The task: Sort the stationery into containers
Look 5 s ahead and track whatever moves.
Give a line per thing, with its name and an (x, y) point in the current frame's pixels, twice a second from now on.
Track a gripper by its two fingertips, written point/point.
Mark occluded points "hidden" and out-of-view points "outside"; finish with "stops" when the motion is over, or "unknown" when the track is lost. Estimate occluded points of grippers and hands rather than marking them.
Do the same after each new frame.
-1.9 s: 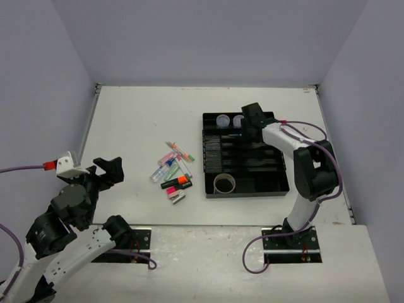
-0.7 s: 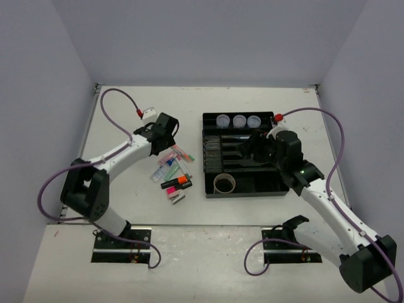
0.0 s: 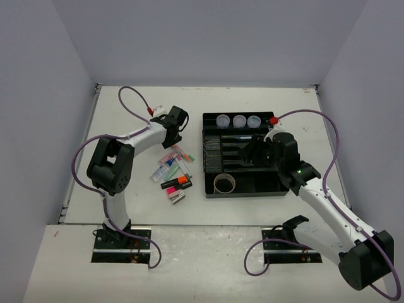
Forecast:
grey-green pen: (177, 151) (177, 151) (177, 151) (177, 151) (176, 154) (181, 149) (201, 158) (215, 158) (230, 143) (235, 130) (239, 131)
robot's left gripper: (167, 144)/(173, 141) (167, 146)/(172, 143) (167, 150)/(171, 147) (168, 149)/(170, 147) (169, 147)/(170, 147) (175, 140)/(176, 139) (211, 152)/(211, 152) (208, 149)/(216, 150) (155, 136)/(175, 130) (138, 151)/(159, 144) (139, 157)/(161, 151)
robot's right gripper: (239, 152)/(248, 153) (239, 152)/(248, 153) (239, 153)/(248, 153) (239, 152)/(248, 153) (239, 153)/(248, 154) (231, 155)/(240, 154) (208, 163)/(215, 163) (206, 159)/(207, 160) (238, 140)/(238, 141) (246, 132)/(246, 133) (247, 133)/(247, 134)

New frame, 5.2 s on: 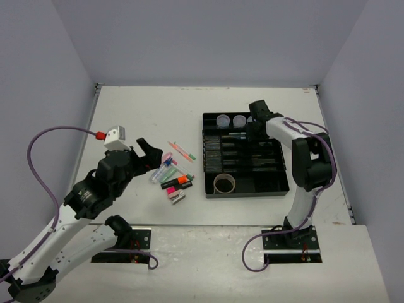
orange pen: (181, 152) (181, 152) (181, 152) (181, 152) (180, 152) (177, 155) (179, 155) (202, 150) (213, 152) (246, 138) (248, 137)
robot's left gripper: (140, 157)/(161, 151) (142, 159)/(164, 152) (151, 147)/(169, 138) (163, 140)/(171, 137) (166, 144)/(171, 142) (169, 145)/(170, 145) (169, 143)/(169, 142) (205, 131)/(206, 131) (216, 133)/(222, 134) (166, 132)/(188, 128) (140, 148)/(162, 143)
robot's right gripper: (247, 133)/(248, 135) (248, 130)/(249, 134) (249, 114)/(251, 117) (258, 140)/(259, 141) (262, 139)/(263, 140) (262, 138)/(263, 139) (249, 137)/(256, 142) (205, 152)/(211, 152) (203, 152)/(204, 152) (240, 135)/(241, 136) (247, 137)/(247, 139)

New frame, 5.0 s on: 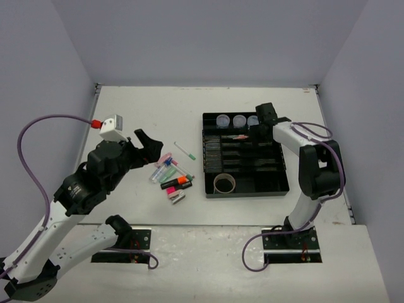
white marker with light green cap: (185, 151) (185, 151) (185, 151) (185, 151) (185, 151) (185, 151) (185, 151) (184, 152) (179, 155) (197, 150) (206, 152)
robot's left gripper: (140, 148)/(162, 143) (147, 160)/(169, 157) (147, 160)/(169, 156) (147, 161)/(169, 158) (149, 161)/(172, 157) (156, 149)/(177, 142) (174, 147)/(186, 142) (180, 151)/(184, 149) (178, 153)/(178, 152) (195, 141)/(195, 141) (207, 149)/(207, 149)
robot's right gripper: (247, 137)/(247, 139) (247, 135)/(247, 136) (246, 131)/(247, 132) (245, 128)/(245, 133) (238, 114)/(240, 119) (235, 138)/(240, 139) (240, 152)/(245, 153) (236, 155)/(240, 155) (226, 160)/(234, 159) (206, 168)/(211, 168) (199, 162)/(202, 163)

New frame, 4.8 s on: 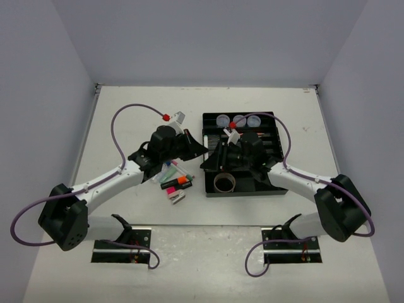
white marker with light green cap: (206, 152) (207, 153) (209, 152) (235, 148) (254, 145) (252, 143) (250, 141) (248, 142) stops
robot's left gripper: (206, 150)/(206, 150) (208, 150)/(208, 150) (190, 147)/(208, 145) (138, 140)/(161, 133) (130, 155)/(154, 149) (137, 157)/(161, 154) (137, 156)/(160, 153) (138, 156)/(161, 154) (154, 159)/(177, 154) (176, 161)/(184, 156) (180, 165)/(186, 163)
robot's right gripper: (201, 166)/(205, 166) (199, 160)/(202, 161) (202, 158)/(204, 159) (234, 141)/(235, 142) (248, 145)/(248, 147) (246, 138)/(246, 140) (243, 141)/(243, 143) (242, 140)/(243, 145) (246, 125)/(247, 131) (243, 132)/(247, 134) (241, 140)/(245, 141)

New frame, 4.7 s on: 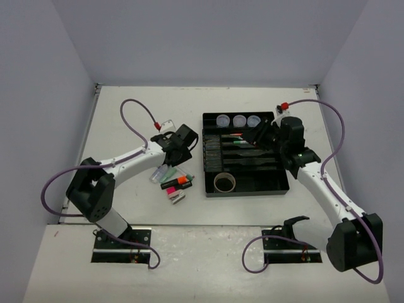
white marker with pink cap: (182, 169) (187, 164) (192, 159) (194, 156) (195, 155) (195, 155) (189, 160) (198, 156) (208, 156) (230, 147) (247, 141)
robot's left gripper: (177, 161)/(185, 157) (180, 165)/(186, 163) (182, 165)/(188, 162) (185, 160)/(192, 157) (186, 148)/(193, 145) (190, 148)/(192, 148) (185, 152)/(186, 152) (191, 140)/(192, 140) (206, 147)/(207, 147) (174, 144)/(195, 139) (148, 148)/(171, 143)
robot's right gripper: (242, 135)/(246, 137) (241, 139)/(246, 140) (242, 140)/(246, 141) (241, 140)/(245, 142) (240, 141)/(244, 143) (240, 142)/(244, 143) (233, 144)/(243, 146) (207, 158)/(214, 158) (200, 160)/(201, 161) (216, 148)/(217, 149) (243, 143)/(244, 146)

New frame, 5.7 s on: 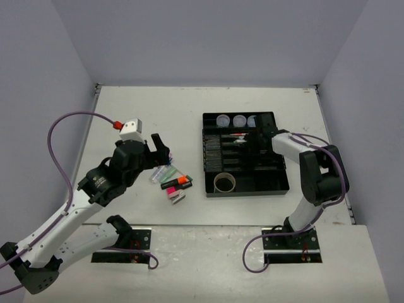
white marker with dark green cap: (181, 172) (181, 172) (181, 172) (181, 172) (182, 171) (188, 163) (202, 151) (213, 147) (210, 148) stops
robot's left gripper: (144, 152)/(168, 149) (145, 154)/(168, 151) (147, 164)/(169, 157) (173, 165)/(178, 162) (178, 171)/(183, 168) (187, 166)/(189, 165) (202, 139)/(203, 139) (215, 144)/(216, 144) (211, 146)/(212, 146) (208, 146)/(209, 146) (209, 149)/(210, 149)
robot's right gripper: (245, 141)/(245, 143) (246, 137)/(246, 141) (241, 117)/(242, 121) (235, 133)/(238, 134) (235, 143)/(238, 144) (232, 146)/(240, 147) (211, 159)/(216, 158) (202, 163)/(205, 162) (204, 162)/(209, 161) (214, 156)/(216, 156) (214, 147)/(214, 148)

